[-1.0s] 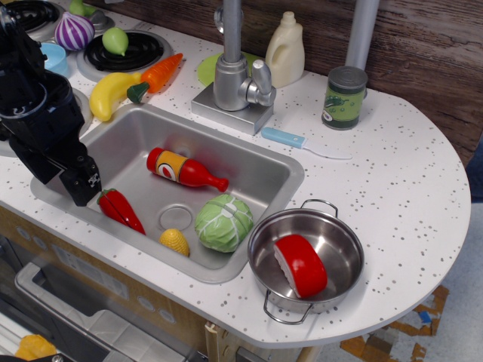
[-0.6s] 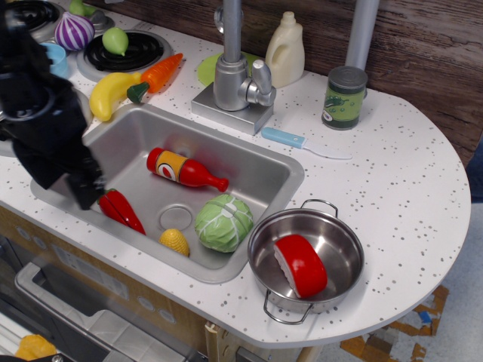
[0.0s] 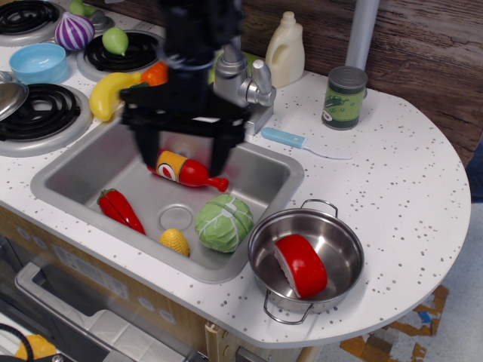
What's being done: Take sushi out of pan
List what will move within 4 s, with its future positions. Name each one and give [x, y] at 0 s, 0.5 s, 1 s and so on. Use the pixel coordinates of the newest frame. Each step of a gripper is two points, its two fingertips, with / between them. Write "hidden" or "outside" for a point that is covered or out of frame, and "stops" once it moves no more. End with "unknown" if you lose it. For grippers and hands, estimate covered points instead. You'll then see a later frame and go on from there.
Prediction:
red and white sushi: [300, 265] [300, 265] [300, 265] [300, 265] [304, 258] [322, 224] [349, 173] [351, 169] [352, 167]
black robot gripper: [150, 168]/[216, 176] [234, 201]/[298, 194] [261, 240]/[321, 229] [267, 266]/[325, 254] [275, 264]/[326, 253] [297, 230]/[343, 222] [326, 179]/[368, 173] [329, 177]/[375, 170] [331, 176]/[380, 168]

